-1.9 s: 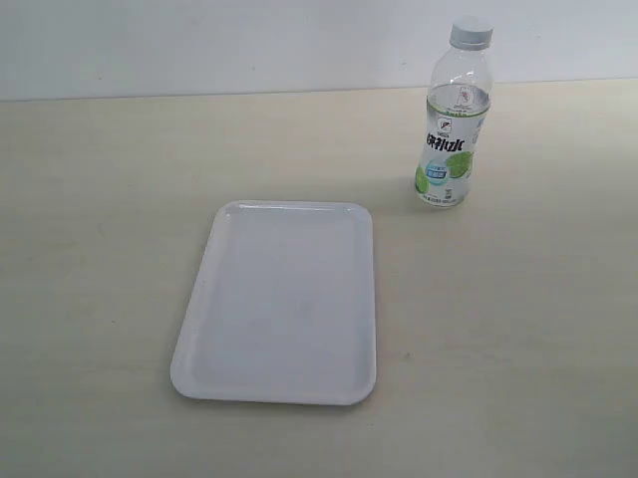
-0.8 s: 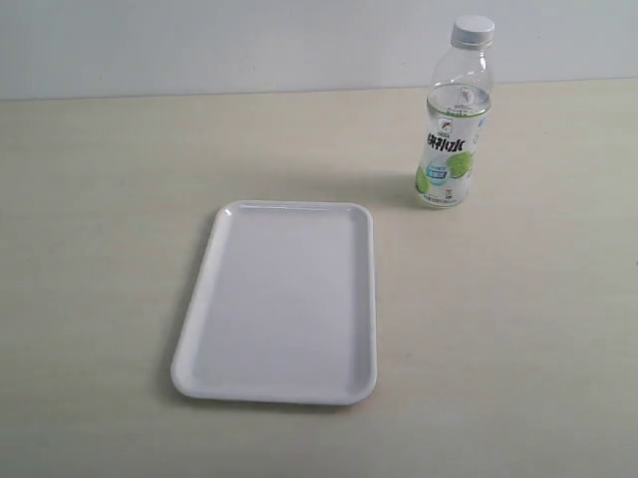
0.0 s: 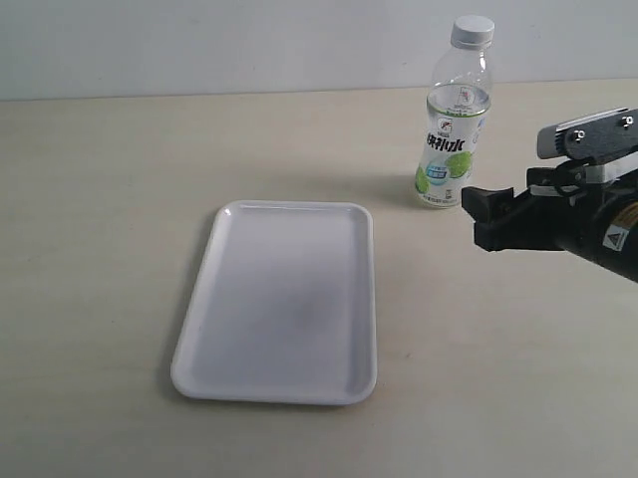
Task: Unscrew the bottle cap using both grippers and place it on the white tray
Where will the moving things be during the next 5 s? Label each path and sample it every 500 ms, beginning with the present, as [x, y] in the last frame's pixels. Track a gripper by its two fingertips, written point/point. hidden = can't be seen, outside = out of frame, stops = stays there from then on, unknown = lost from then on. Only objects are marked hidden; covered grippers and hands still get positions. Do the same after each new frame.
robot's right gripper: [463, 198]/[528, 176] [442, 209]/[506, 189] [433, 202]/[500, 182] [426, 189]/[490, 169] [414, 192]/[474, 174] [410, 175]/[469, 158] [414, 164]/[478, 145] [415, 153]/[480, 136] [404, 159]/[465, 146] [413, 154]/[458, 145] [418, 166]/[464, 152]

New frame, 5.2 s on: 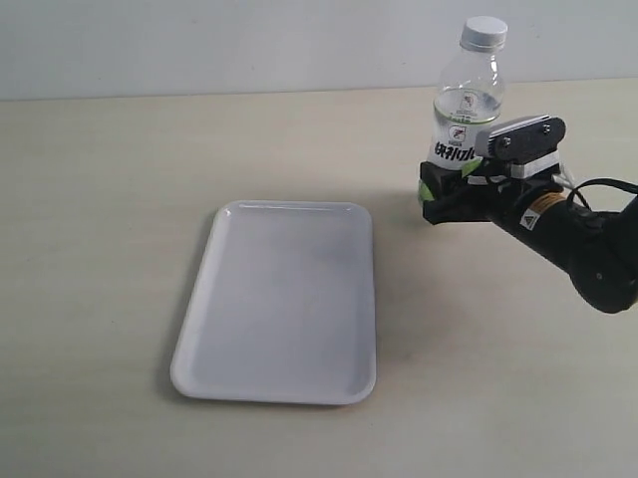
clear plastic bottle with lime label: [463, 128] [461, 127] [461, 127] [458, 126] [448, 130] [444, 132] [441, 133] [438, 134] [438, 134] [430, 136] [423, 138]
white bottle cap: [483, 33] [480, 32] [477, 31] [470, 32] [456, 36] [451, 39] [447, 42] [443, 44] [443, 44] [427, 52] [407, 65]
robot's left gripper: outside outside outside outside outside outside [200, 53]/[201, 54] outside outside [372, 14]/[408, 41] [382, 51]/[416, 79]
robot's right gripper: [422, 165]/[469, 148] [423, 164]/[471, 144] [423, 162]/[470, 143] [422, 163]/[469, 144] [417, 166]/[462, 145] [414, 169]/[458, 146] [407, 173]/[451, 149] [405, 174]/[448, 149] [405, 174]/[448, 149] [403, 177]/[444, 147] [403, 179]/[441, 142]

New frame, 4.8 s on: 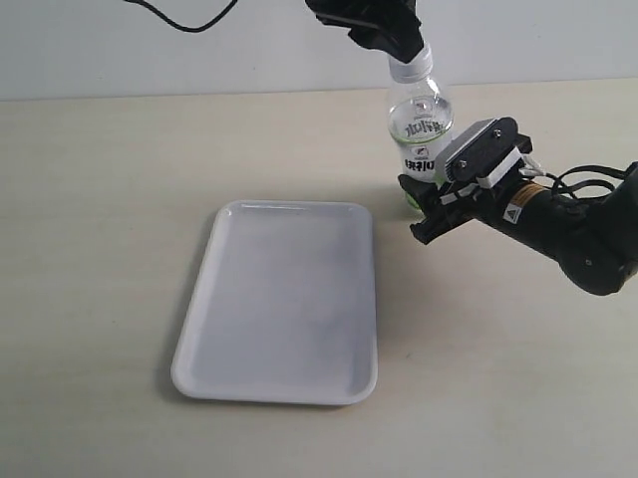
white bottle cap: [410, 62] [401, 73] [399, 72] [395, 66] [392, 66] [392, 68] [392, 68] [386, 75] [382, 79] stops
robot's left gripper: [382, 30]/[417, 58] [396, 59]/[429, 89] [397, 54]/[431, 84] [395, 49]/[429, 80] [388, 35]/[426, 68] [385, 60]/[414, 86] [383, 58]/[416, 89] [380, 65]/[411, 94] [367, 61]/[399, 92] [369, 63]/[395, 89] [370, 75]/[404, 92]

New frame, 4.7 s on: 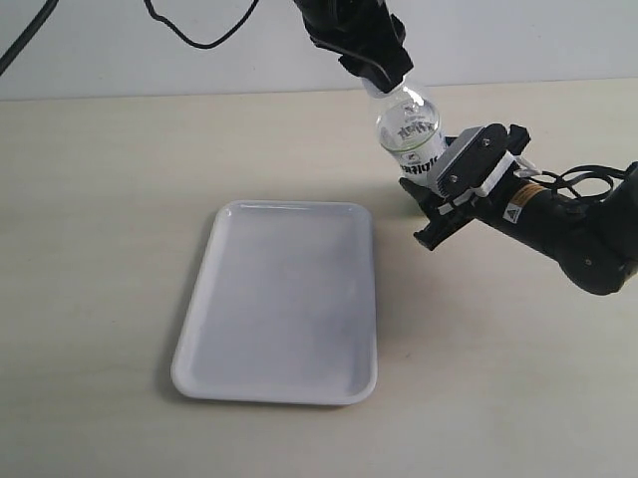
robot's left gripper: [370, 63]/[396, 89] [365, 81]/[403, 92] [363, 84]/[405, 89] [355, 63]/[408, 82] [375, 34]/[375, 92] [380, 47]/[367, 106] [390, 51]/[378, 110] [393, 60]/[385, 102] [388, 62]/[390, 100] [375, 70]/[407, 88] [371, 75]/[413, 78]

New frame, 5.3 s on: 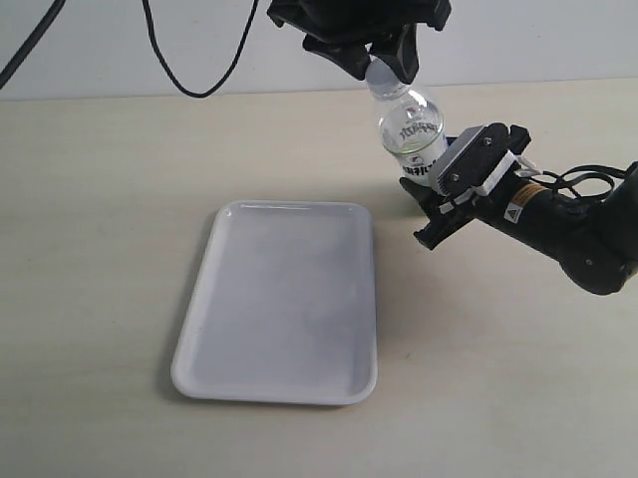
white bottle cap: [388, 76] [389, 75] [390, 74] [391, 73] [392, 72] [392, 72] [393, 75] [388, 74] [378, 62] [359, 34] hidden
robot's left gripper: [368, 75]/[416, 79] [363, 69]/[421, 74] [365, 10]/[391, 54] [383, 28]/[373, 87] [385, 49]/[375, 106] [392, 57]/[383, 113] [390, 63]/[383, 103] [382, 67]/[393, 100] [369, 77]/[409, 84] [359, 43]/[396, 56] outside/[314, 19]

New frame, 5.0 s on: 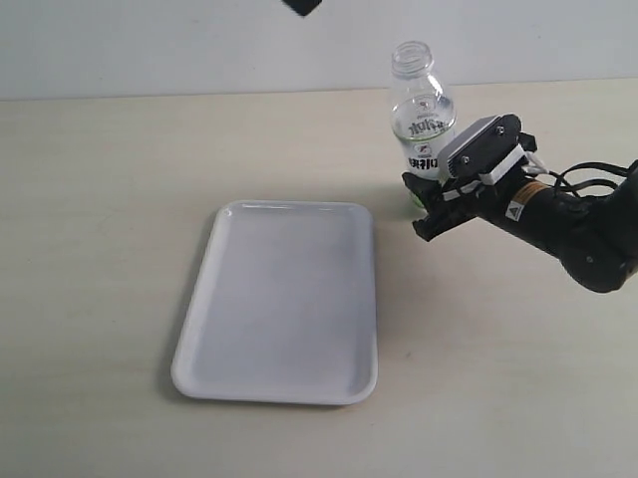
clear plastic bottle with lime label: [426, 132] [421, 128] [421, 128] [421, 128] [422, 128] [422, 128] [425, 120] [421, 119] [423, 127] [425, 132] [426, 132]
white bottle cap: hidden [282, 171] [280, 241] [285, 287] [290, 294] stops
robot's left gripper: outside/[314, 19] [271, 165]/[285, 202] [273, 249]/[275, 287] [279, 280]/[279, 317] [283, 284]/[283, 321] [286, 279]/[286, 328] [291, 244]/[296, 295] [293, 237]/[301, 287] stops
robot's right gripper: [405, 176]/[445, 142] [396, 175]/[435, 143] [396, 177]/[435, 145] [397, 175]/[437, 144] [397, 175]/[437, 144] [397, 175]/[437, 144] [394, 166]/[436, 139] [387, 169]/[427, 147] [390, 171]/[431, 151] [387, 161]/[442, 138] [386, 111]/[446, 84]

